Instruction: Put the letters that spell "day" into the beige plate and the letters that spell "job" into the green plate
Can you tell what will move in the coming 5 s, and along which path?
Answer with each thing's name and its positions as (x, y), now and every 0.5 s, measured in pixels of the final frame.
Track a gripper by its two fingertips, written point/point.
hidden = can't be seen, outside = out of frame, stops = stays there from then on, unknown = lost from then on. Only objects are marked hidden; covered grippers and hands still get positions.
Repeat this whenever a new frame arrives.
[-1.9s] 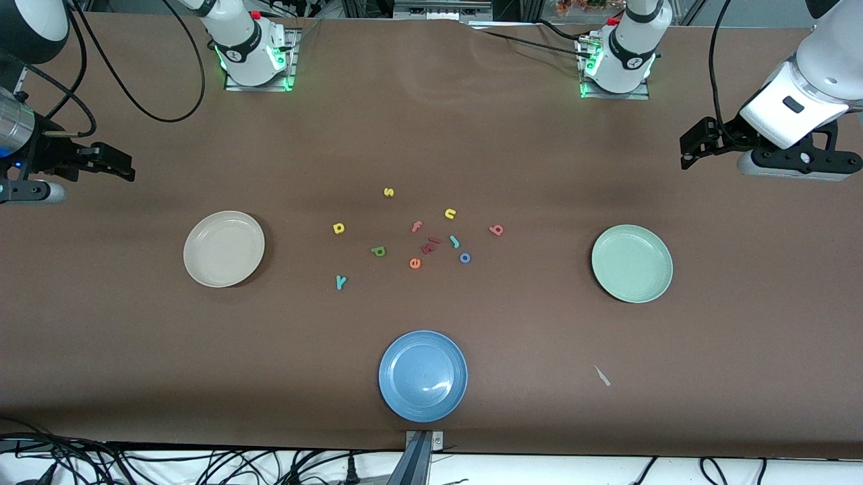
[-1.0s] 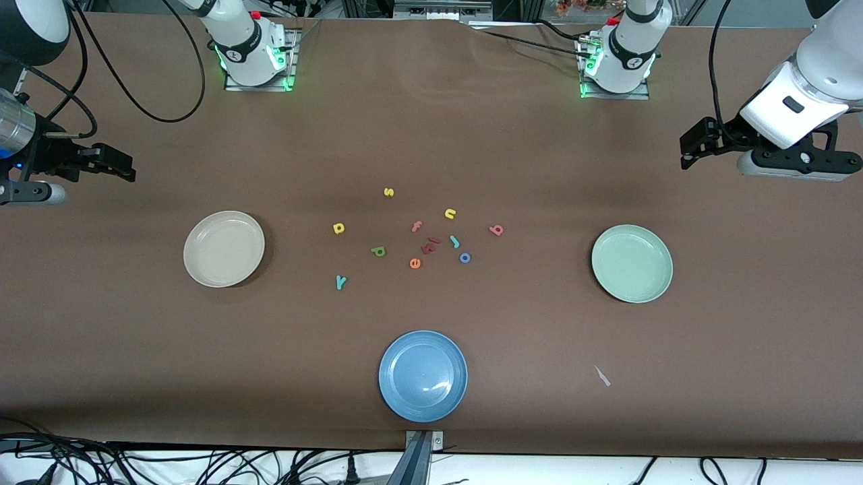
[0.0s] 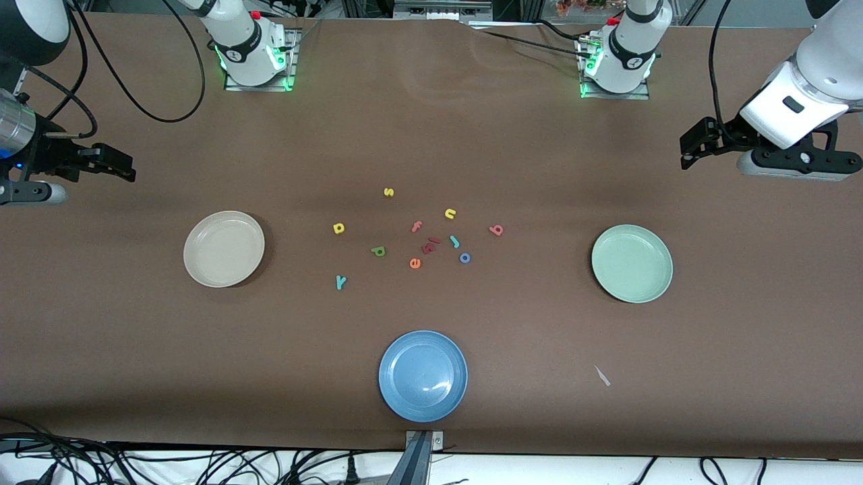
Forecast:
robot's right gripper: (81, 178)/(132, 178) (81, 178)/(132, 178) (81, 178)/(132, 178) (81, 178)/(132, 178) (81, 178)/(132, 178) (81, 178)/(132, 178) (81, 178)/(132, 178) (81, 178)/(132, 178) (81, 178)/(132, 178) (87, 179)/(138, 178) (146, 184)/(196, 176)

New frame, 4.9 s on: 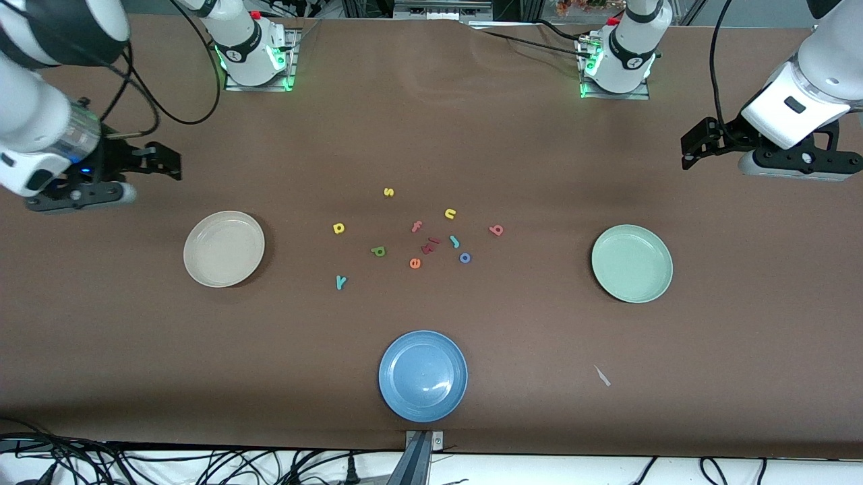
robot's left gripper: (685, 165)/(740, 169) (685, 165)/(740, 169) (685, 164)/(740, 169) (670, 172)/(723, 177) (577, 211)/(620, 222) (502, 218)/(540, 224) (485, 232)/(511, 236) (486, 232)/(509, 235) (486, 231)/(508, 234) stops
robot's right gripper: (127, 183)/(177, 176) (199, 194)/(244, 182) (246, 218)/(289, 208) (280, 228)/(318, 221) (305, 226)/(341, 223) (316, 228)/(350, 224) (325, 224)/(356, 219) (326, 226)/(349, 221) stops

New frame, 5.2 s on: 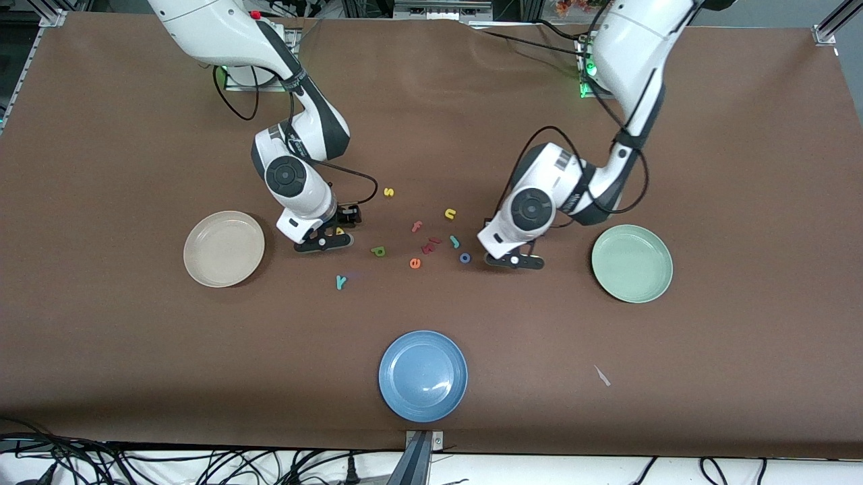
yellow letter d: (338, 230) (338, 232) (338, 234) (338, 235) (338, 236) (338, 237) (338, 237) (333, 239) (319, 243) (289, 252) (259, 261)
robot's left gripper: (504, 230)/(518, 232) (576, 248)/(592, 252) (612, 262)/(627, 267) (610, 266)/(633, 273) (557, 252)/(595, 257) (496, 256)/(531, 246) (467, 267)/(501, 257) (454, 256)/(482, 249) (455, 263)/(477, 258) (461, 263)/(470, 261) (483, 271)/(492, 268)
robot's right gripper: (325, 229)/(351, 225) (319, 232)/(352, 227) (320, 234)/(352, 230) (325, 234)/(349, 231) (327, 234)/(347, 232) (329, 234)/(345, 232) (331, 234)/(344, 232) (333, 233)/(345, 232) (300, 244)/(312, 242) (237, 248)/(249, 245) (208, 255)/(231, 250)

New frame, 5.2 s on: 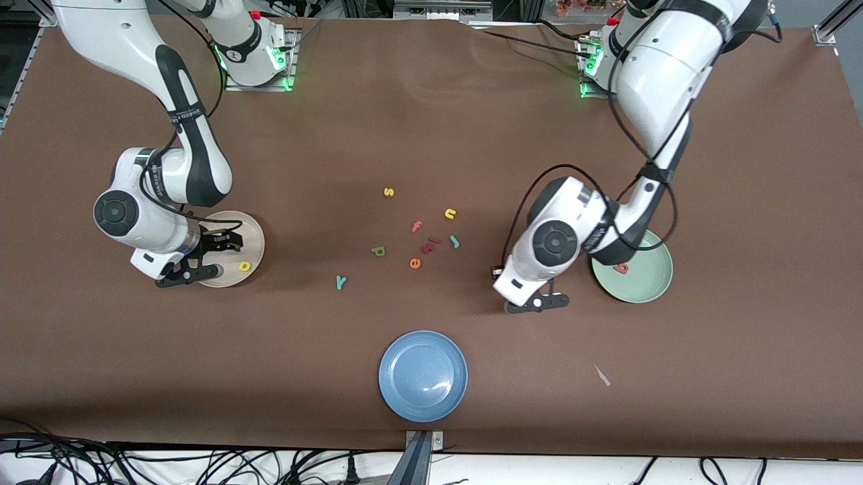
teal letter y: (340, 282) (340, 282) (340, 282) (340, 282) (340, 282) (340, 282) (340, 282) (319, 280) (281, 272) (252, 258) hidden
robot's left gripper: (512, 275)/(522, 274) (571, 278)/(582, 279) (626, 271)/(636, 273) (630, 255)/(640, 257) (601, 245)/(632, 253) (519, 234)/(557, 232) (455, 241)/(489, 229) (450, 247)/(468, 240) (449, 246)/(465, 239) (446, 240)/(457, 235) (451, 241)/(455, 240)
robot's right gripper: (202, 256)/(236, 249) (239, 255)/(275, 253) (281, 259)/(316, 261) (309, 267)/(343, 272) (319, 272)/(353, 279) (326, 275)/(350, 280) (334, 278)/(344, 280) (323, 277)/(332, 278) (269, 263)/(279, 263) (228, 247)/(240, 245) (218, 246)/(253, 239)

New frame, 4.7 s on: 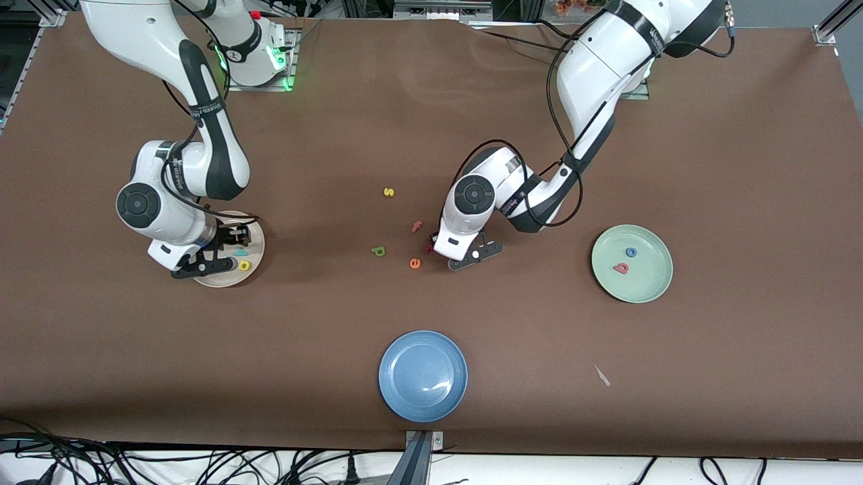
green letter a: (379, 251) (379, 251) (379, 251) (379, 251) hidden hidden hidden hidden hidden hidden (268, 259)
robot's left gripper: (450, 239)/(454, 237) (463, 245)/(466, 243) (540, 254)/(545, 254) (637, 269)/(642, 270) (641, 271)/(645, 272) (636, 272)/(660, 277) (643, 247)/(689, 259) (690, 204)/(747, 213) (697, 193)/(753, 198) (703, 179)/(758, 182) (700, 179)/(754, 183)
robot's right gripper: (222, 247)/(244, 244) (239, 246)/(274, 240) (307, 242)/(343, 241) (353, 250)/(388, 252) (362, 255)/(396, 255) (362, 253)/(393, 253) (364, 252)/(390, 252) (368, 252)/(386, 252) (372, 252)/(386, 252) (355, 254)/(369, 253) (268, 258)/(283, 255)

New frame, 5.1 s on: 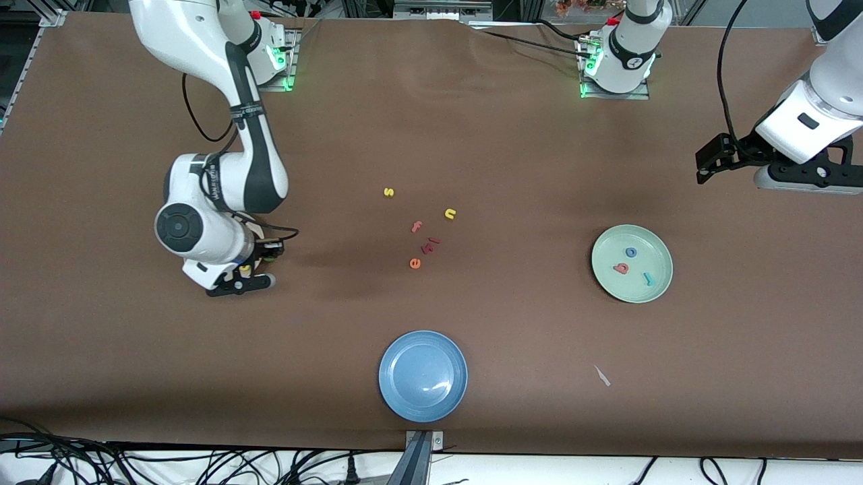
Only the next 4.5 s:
green letter a: (268, 259) hidden (217, 272) hidden hidden (217, 272) stops
robot's right gripper: (257, 257)/(272, 254) (209, 265)/(227, 263) (221, 265)/(259, 259) (247, 252)/(286, 249) (245, 227)/(290, 221) (141, 192)/(192, 190) (99, 186)/(149, 187) (105, 192)/(155, 192) stops

